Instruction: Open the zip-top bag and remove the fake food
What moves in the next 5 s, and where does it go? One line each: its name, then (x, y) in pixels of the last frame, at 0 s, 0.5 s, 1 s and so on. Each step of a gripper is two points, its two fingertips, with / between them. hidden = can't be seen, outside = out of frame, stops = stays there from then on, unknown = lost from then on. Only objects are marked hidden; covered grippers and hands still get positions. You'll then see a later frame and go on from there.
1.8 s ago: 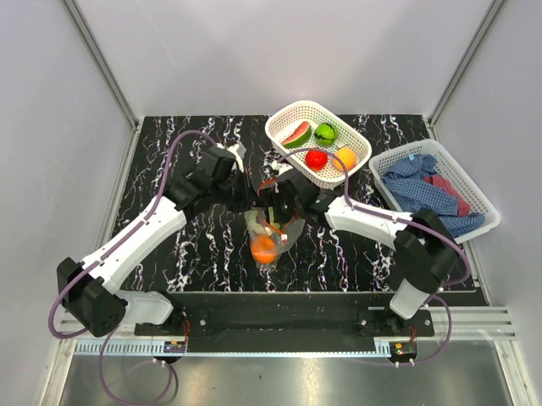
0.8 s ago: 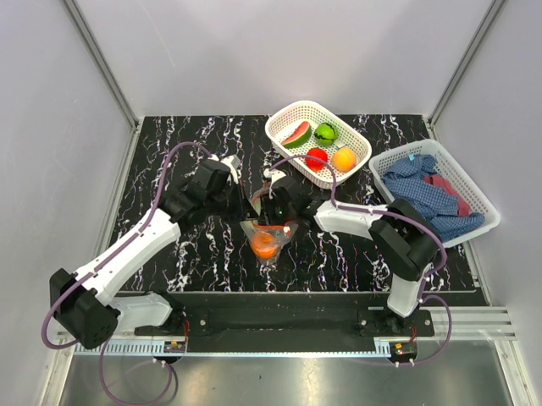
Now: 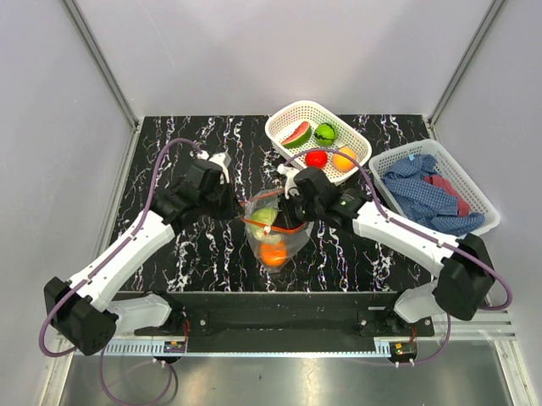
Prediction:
clear zip-top bag with orange zipper: (276, 228) (279, 225) (277, 213) (277, 219) (281, 239) (281, 238) (268, 227) (262, 223) stops
pale green fake cabbage: (266, 224) (267, 220) (264, 201) (264, 207) (264, 212) (259, 173) (306, 129) (306, 142) (304, 146) (302, 141) hidden
fake orange: (273, 252) (274, 249) (280, 232) (280, 239) (279, 265) (291, 250) (270, 242) (259, 239) stops
red fake tomato: (316, 158) (316, 158) hidden hidden (316, 158) (316, 158) (316, 158) (325, 158) (328, 158) (327, 157) hidden
robot's left gripper: (242, 211)/(242, 211) (245, 210)/(245, 210) (247, 214)/(247, 214) (248, 217)/(248, 217) (244, 213)/(244, 213) (250, 217)/(250, 217) (241, 211)/(241, 211) (242, 206)/(242, 206) (244, 205)/(244, 205) (254, 203)/(254, 203) (260, 199)/(260, 199)
robot's right gripper: (275, 230)/(275, 230) (275, 227)/(275, 227) (274, 207)/(274, 207) (271, 210)/(271, 210) (274, 223)/(274, 223) (266, 179)/(266, 179) (312, 134)/(312, 134) (304, 147)/(318, 148) (302, 144)/(324, 146) (275, 175)/(292, 170) (266, 198)/(270, 198)

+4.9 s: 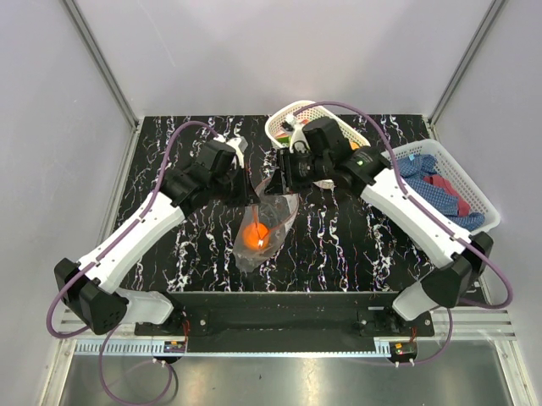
clear zip-top bag with orange zipper: (265, 222) (264, 225) (263, 227) (262, 229) (258, 231) (254, 233) (261, 229) (271, 226) (277, 229) (285, 239) (287, 243)
fake orange: (256, 236) (258, 233) (258, 230) (253, 231) (247, 233) (243, 234) (249, 230) (265, 231) (285, 243) (288, 249) (284, 246)
robot's left gripper: (259, 201)/(259, 201) (265, 196)/(265, 196) (257, 209)/(257, 209) (245, 214)/(245, 214) (242, 223)/(242, 223) (237, 226)/(237, 226) (235, 224)/(235, 224) (247, 212)/(247, 212) (251, 219)/(251, 219) (259, 226)/(259, 226) (262, 229)/(262, 229)
robot's right gripper: (266, 192)/(272, 191) (271, 213)/(275, 213) (260, 227)/(272, 227) (254, 228)/(269, 227) (249, 231)/(263, 231) (247, 230)/(249, 230) (260, 224)/(260, 224) (269, 218)/(269, 218) (266, 221)/(266, 221) (278, 243)/(292, 241) (277, 256)/(301, 250)

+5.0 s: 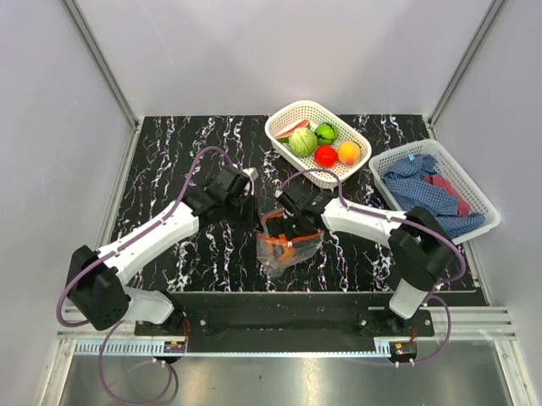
clear zip-top bag with orange zipper: (287, 243) (280, 239) (276, 235) (276, 227) (282, 227) (287, 226) (291, 222) (289, 219) (282, 213) (274, 195) (263, 182)
fake orange: (284, 246) (279, 240) (275, 234) (272, 225) (270, 216) (270, 209) (275, 211) (268, 201) (251, 174) (241, 165) (231, 156)
robot's left gripper: (262, 229)/(262, 229) (261, 232)/(261, 232) (260, 234)/(260, 234) (246, 226)/(246, 226) (254, 220)/(254, 220) (256, 226)/(256, 226) (253, 221)/(253, 221) (260, 220)/(260, 220) (251, 218)/(251, 218) (239, 201)/(239, 201) (238, 195)/(238, 195)
robot's right gripper: (276, 256)/(301, 250) (268, 249)/(292, 242) (265, 243)/(283, 236) (265, 233)/(283, 224) (260, 220)/(279, 213) (257, 213)/(279, 213) (265, 221)/(286, 219) (261, 214)/(278, 206) (240, 176)/(250, 181) (237, 174)/(242, 178) (214, 131)/(215, 141)

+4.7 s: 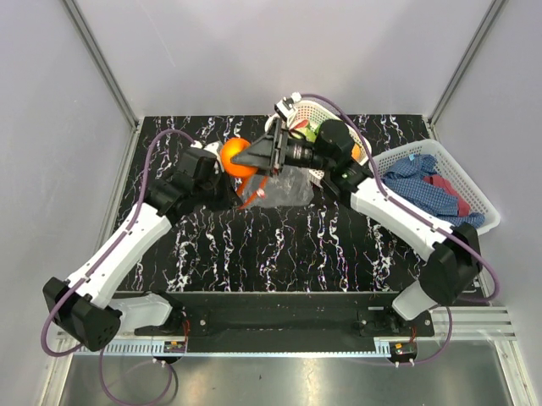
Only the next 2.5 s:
clear zip-top bag with orange zipper: (274, 186) (258, 181) (242, 170) (223, 174) (224, 192) (231, 206)
fake orange: (239, 157) (228, 155) (231, 166) (267, 160) (319, 153) (338, 161)
robot's left gripper: (241, 202)/(241, 202) (234, 192)/(234, 192) (218, 172)/(218, 172) (195, 173)/(195, 173) (204, 186)/(204, 186) (205, 194)/(231, 189)
robot's right gripper: (233, 160)/(236, 166) (214, 134)/(214, 144) (226, 168)/(225, 180) (253, 154)/(257, 166) (307, 151)/(324, 161) (327, 165)/(348, 170)

